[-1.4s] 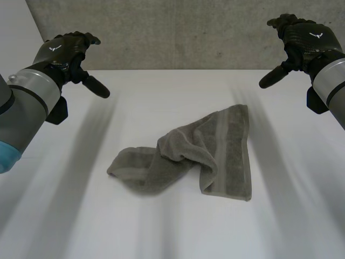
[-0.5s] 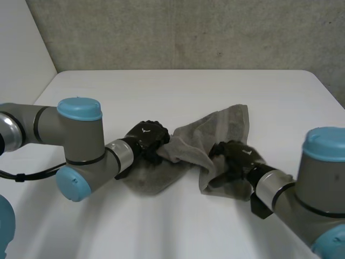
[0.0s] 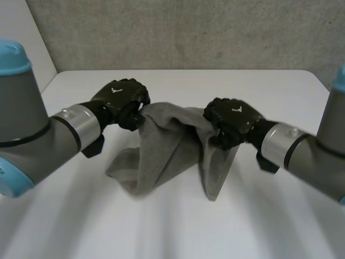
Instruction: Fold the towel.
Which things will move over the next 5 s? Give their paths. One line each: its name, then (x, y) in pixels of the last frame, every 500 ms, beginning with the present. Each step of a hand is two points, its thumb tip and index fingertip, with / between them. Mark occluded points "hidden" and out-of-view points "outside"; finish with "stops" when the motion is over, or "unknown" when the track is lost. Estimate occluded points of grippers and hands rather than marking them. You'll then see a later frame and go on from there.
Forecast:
grey towel: (175, 147) (175, 143) (175, 139) (175, 137) (175, 137) (176, 138) (176, 139) (175, 142) (174, 146) stops
left hand: (138, 122)/(147, 105) (137, 141)/(147, 118) (135, 160)/(148, 132) (147, 157)/(163, 131) (145, 154)/(163, 133) (143, 157)/(163, 137) (136, 155)/(154, 140) (127, 152)/(140, 139) (117, 149)/(126, 137) (107, 145)/(112, 135) (101, 136)/(105, 127)
right hand: (211, 141)/(208, 119) (219, 141)/(212, 122) (226, 141)/(216, 125) (233, 141)/(223, 127) (234, 145)/(225, 132) (233, 150)/(223, 137) (232, 151)/(223, 138) (233, 164)/(223, 145) (234, 180)/(222, 154) (234, 196)/(221, 162) (237, 189)/(227, 163)

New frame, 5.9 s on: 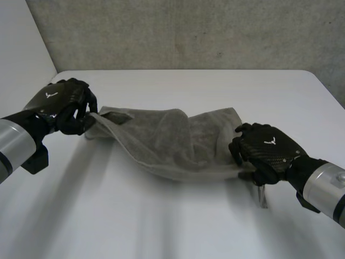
grey towel: (176, 145) (179, 149) (182, 154) (182, 153) (169, 143) (156, 78) (161, 102) (167, 124) (173, 126) (182, 129) (191, 134)
left hand: (91, 121)/(94, 112) (92, 127)/(96, 118) (94, 133)/(97, 124) (90, 130)/(94, 122) (79, 119)/(81, 111) (55, 33)/(55, 24) (74, 86)/(76, 76) (94, 136)/(95, 116) (98, 148)/(96, 126) (100, 153)/(101, 139) (75, 125)/(78, 115)
right hand: (240, 175)/(238, 163) (240, 190)/(236, 171) (240, 206)/(234, 180) (234, 203)/(231, 186) (241, 162)/(238, 150) (242, 32)/(238, 28) (241, 89)/(236, 81) (245, 127)/(241, 116) (258, 118)/(257, 108) (269, 121)/(269, 111) (295, 133)/(292, 123)

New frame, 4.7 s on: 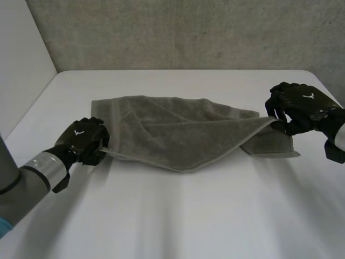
grey towel: (187, 132) (192, 117) (190, 53) (191, 87) (192, 121) (202, 138) (199, 138) (177, 59) (165, 91) (176, 126) (192, 154)
left hand: (102, 154)/(106, 145) (68, 92)/(70, 84) (74, 12)/(74, 9) (80, 59)/(82, 53) (87, 106)/(90, 98) (94, 130)/(97, 121) (84, 113)/(88, 104) (62, 37)/(64, 33) (88, 81)/(89, 70) (100, 145)/(105, 135) (78, 141)/(82, 132)
right hand: (272, 125)/(272, 115) (308, 108)/(303, 101) (323, 10)/(318, 9) (308, 59)/(303, 54) (293, 109)/(288, 100) (308, 129)/(303, 119) (290, 118)/(285, 107) (282, 39)/(277, 35) (240, 88)/(236, 76) (259, 135)/(251, 125) (301, 167)/(291, 156)

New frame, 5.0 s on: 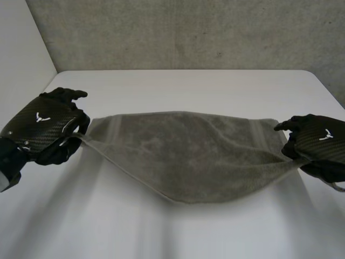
grey towel: (192, 154) (184, 151) (191, 140) (188, 137) (188, 141) (188, 142) (188, 142) (195, 144) (218, 148) (206, 147) (198, 149)
left hand: (78, 141)/(82, 132) (86, 115)/(89, 107) (99, 115)/(105, 105) (96, 113)/(99, 101) (93, 118)/(98, 81) (97, 145)/(103, 99) (102, 160)/(107, 113) (104, 160)/(107, 113) (102, 162)/(105, 114) (109, 164)/(113, 115) (142, 172)/(150, 119)
right hand: (301, 167)/(291, 156) (266, 143)/(255, 133) (265, 111)/(258, 98) (262, 115)/(256, 102) (268, 114)/(256, 77) (280, 148)/(266, 108) (284, 166)/(275, 139) (292, 160)/(289, 146) (319, 131)/(314, 117) (244, 95)/(235, 74) (239, 141)/(224, 108)

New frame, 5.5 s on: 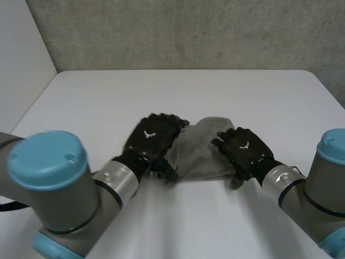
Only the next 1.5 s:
left hand: (175, 179)/(188, 123) (164, 175)/(171, 122) (153, 172)/(153, 122) (144, 169)/(140, 121)
right hand: (233, 187)/(213, 142) (235, 178)/(220, 144) (237, 170)/(228, 146) (238, 163)/(233, 147)

